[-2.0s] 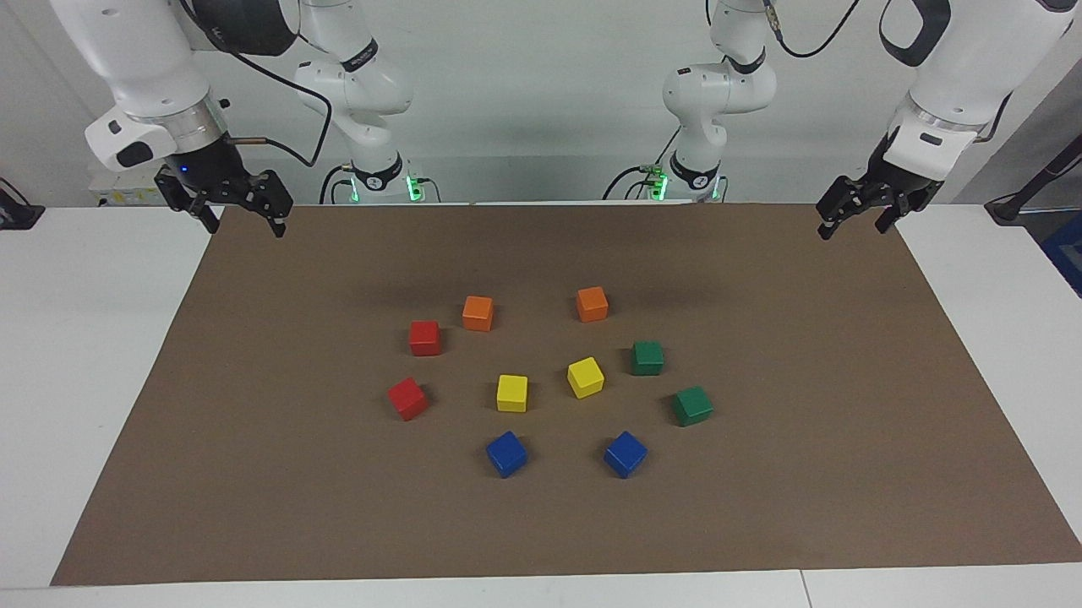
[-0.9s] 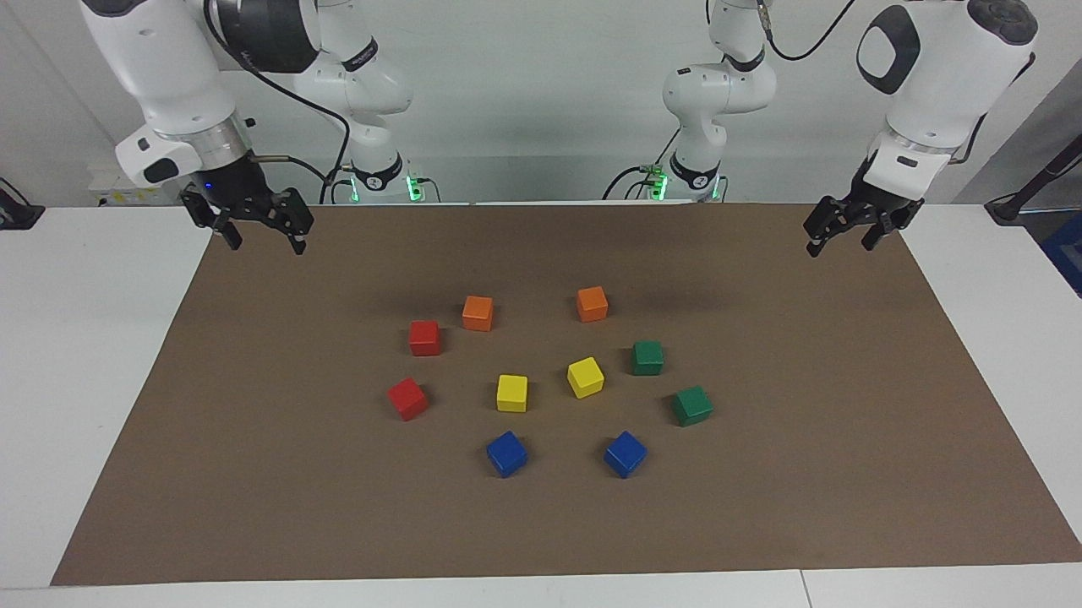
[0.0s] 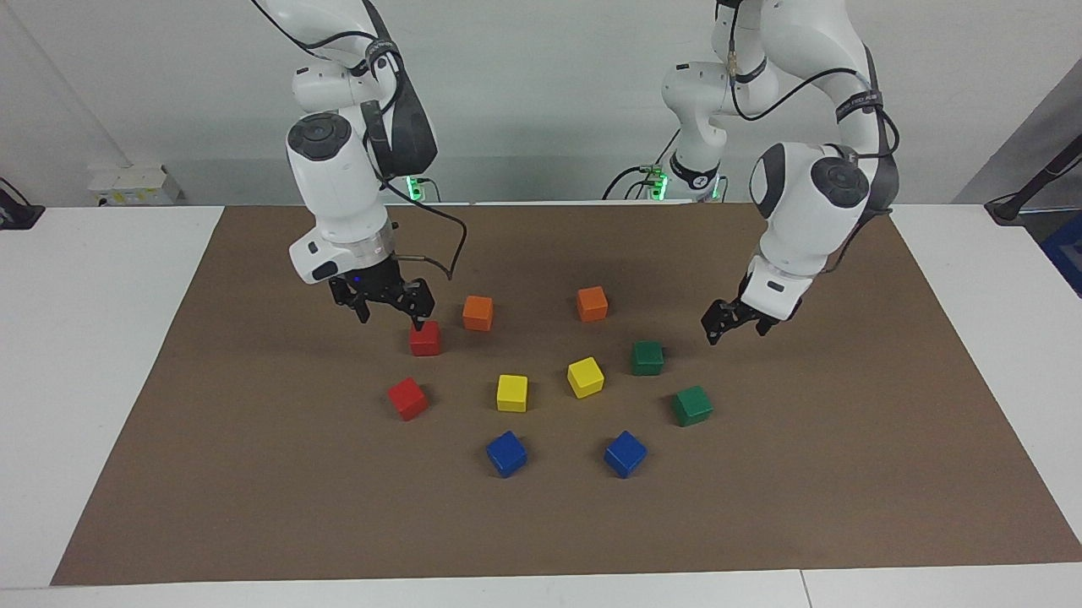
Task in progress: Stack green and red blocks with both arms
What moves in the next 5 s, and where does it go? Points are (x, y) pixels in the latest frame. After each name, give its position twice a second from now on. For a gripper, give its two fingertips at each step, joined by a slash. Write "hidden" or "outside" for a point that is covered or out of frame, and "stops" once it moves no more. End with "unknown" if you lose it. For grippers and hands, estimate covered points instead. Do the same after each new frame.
red block: (424, 338) (424, 338) (424, 338) (424, 338) (424, 338) (424, 338) (416, 340) (364, 351) (313, 362) (277, 370) (277, 373)
green block: (692, 405) (692, 405) (692, 405) (692, 405) (692, 405) (692, 405) (702, 403) (763, 388) (824, 373) (864, 362) (857, 356)
robot's left gripper: (716, 340)/(761, 331) (690, 377)/(732, 364) (673, 393)/(713, 378) (670, 398)/(710, 383) (670, 406)/(710, 391) (670, 411)/(710, 398) (675, 413)/(698, 405) (720, 404)/(745, 397) (838, 368)/(864, 366) (844, 359)/(870, 359) (839, 355)/(864, 354)
robot's right gripper: (367, 320)/(417, 328) (377, 325)/(425, 333) (387, 328)/(434, 334) (400, 331)/(447, 332) (404, 335)/(450, 335) (404, 335)/(448, 335) (409, 341)/(435, 341) (278, 355)/(308, 354) (264, 367)/(293, 366) stops

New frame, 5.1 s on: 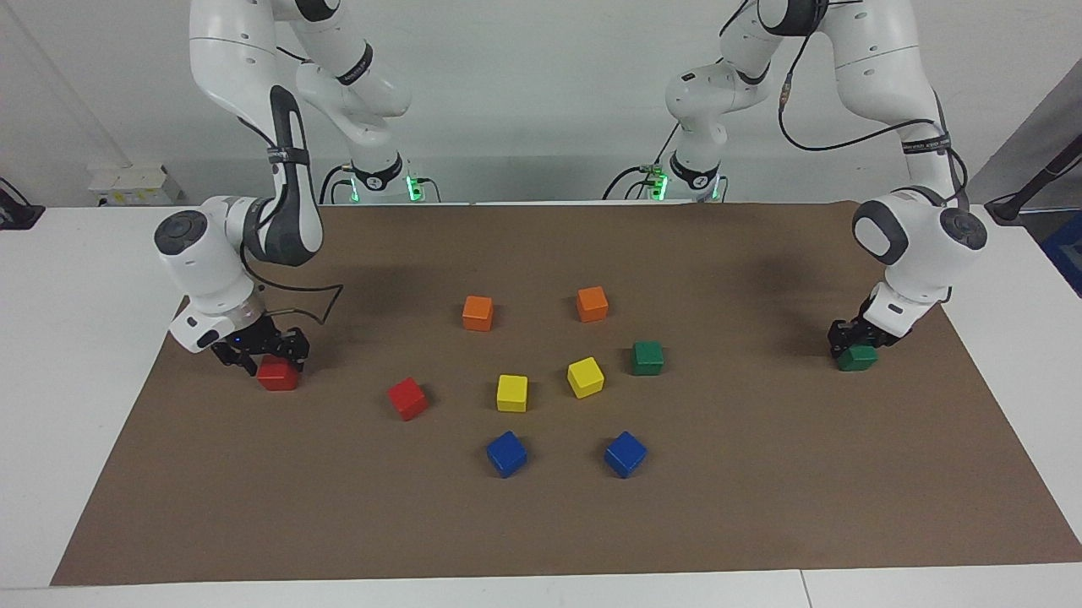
red block: (407, 399) (407, 399) (407, 399) (407, 399) (407, 399) (407, 399) (409, 398) (417, 397) (420, 396) (424, 395) (430, 394)
green block: (647, 358) (647, 358) (647, 358) (647, 358) (647, 358) (647, 358) (647, 358) (662, 356) (728, 348) (796, 338) (865, 326)
robot's left gripper: (838, 355)/(863, 354) (832, 354)/(871, 353) (844, 343)/(892, 341) (713, 352)/(761, 345) (631, 346)/(678, 345) (625, 354)/(671, 355) (624, 359)/(669, 360) (632, 362)/(658, 363) (684, 360)/(711, 359) (825, 330)/(853, 328) (859, 323)/(885, 322)
robot's right gripper: (256, 372)/(298, 369) (259, 368)/(309, 361) (295, 367)/(349, 367) (353, 380)/(397, 396) (368, 388)/(408, 410) (375, 404)/(412, 427) (390, 402)/(427, 425) (394, 399)/(431, 423) (396, 396)/(434, 418) (413, 391)/(455, 406) (421, 393)/(446, 400)

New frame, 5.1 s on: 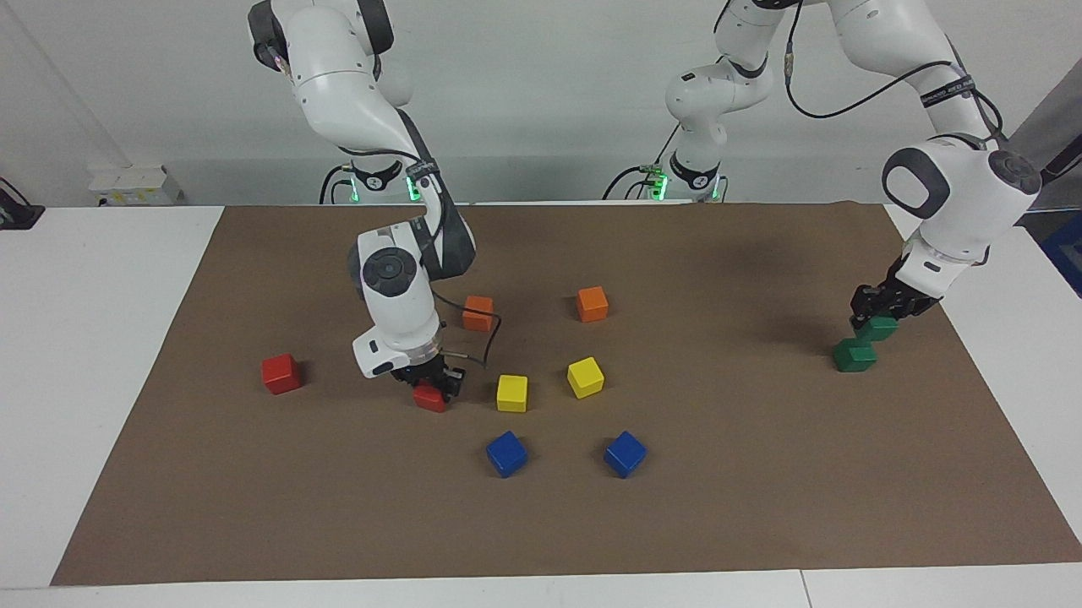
red block: (431, 393) (395, 390) (299, 366) (257, 354) (253, 355) (256, 355) (265, 358) stops
green block: (877, 324) (873, 335) (875, 342) stops
robot's left gripper: (860, 325)/(886, 325) (858, 338)/(884, 337) (859, 343)/(884, 342) (862, 348)/(887, 347) (862, 348)/(888, 348) (848, 344)/(892, 344) (853, 343)/(898, 343) (873, 326)/(923, 328) (884, 285)/(937, 289) (862, 261)/(914, 258) (845, 241)/(895, 236)
robot's right gripper: (420, 392)/(445, 400) (355, 387)/(384, 389) (258, 352)/(292, 348) (247, 359)/(279, 354) (241, 358)/(273, 352) (244, 362)/(276, 355) (254, 362)/(284, 355) stops

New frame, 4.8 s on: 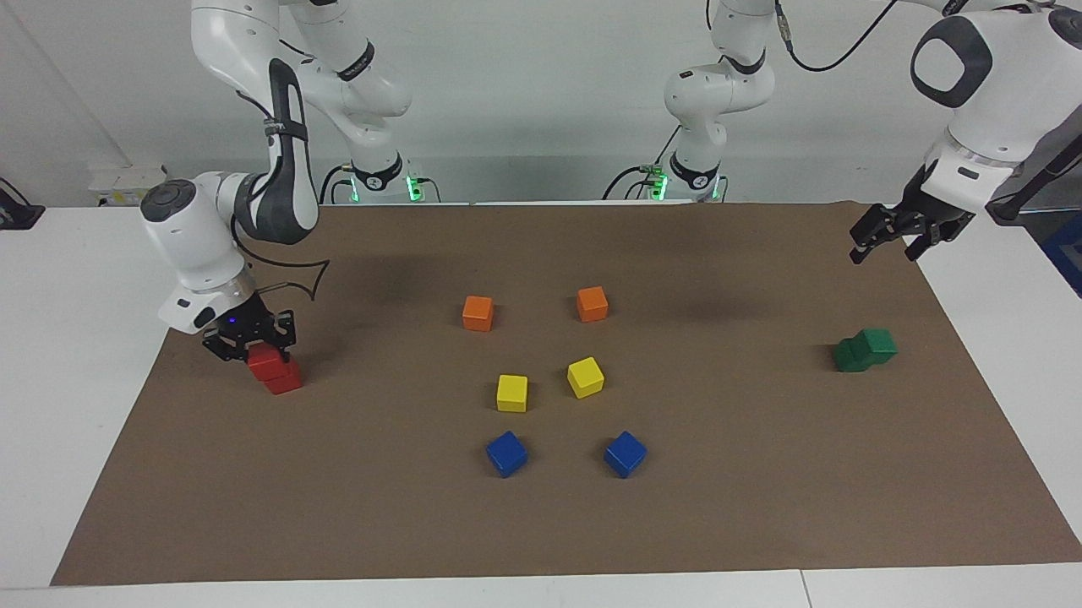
robot's left gripper: (849, 249)/(899, 245) (837, 227)/(886, 221) (831, 236)/(881, 230) (830, 238)/(881, 232) (829, 241)/(881, 235) (830, 242)/(883, 236) (829, 245)/(881, 240) (832, 240)/(885, 234) stops
robot's right gripper: (255, 368)/(285, 361) (255, 368)/(285, 361) (256, 368)/(286, 360) (256, 367)/(286, 360) (257, 367)/(287, 359) (249, 366)/(298, 354) (243, 365)/(295, 353) (283, 262)/(341, 258) (270, 203)/(332, 202) (252, 238)/(310, 238) (244, 237)/(304, 237)

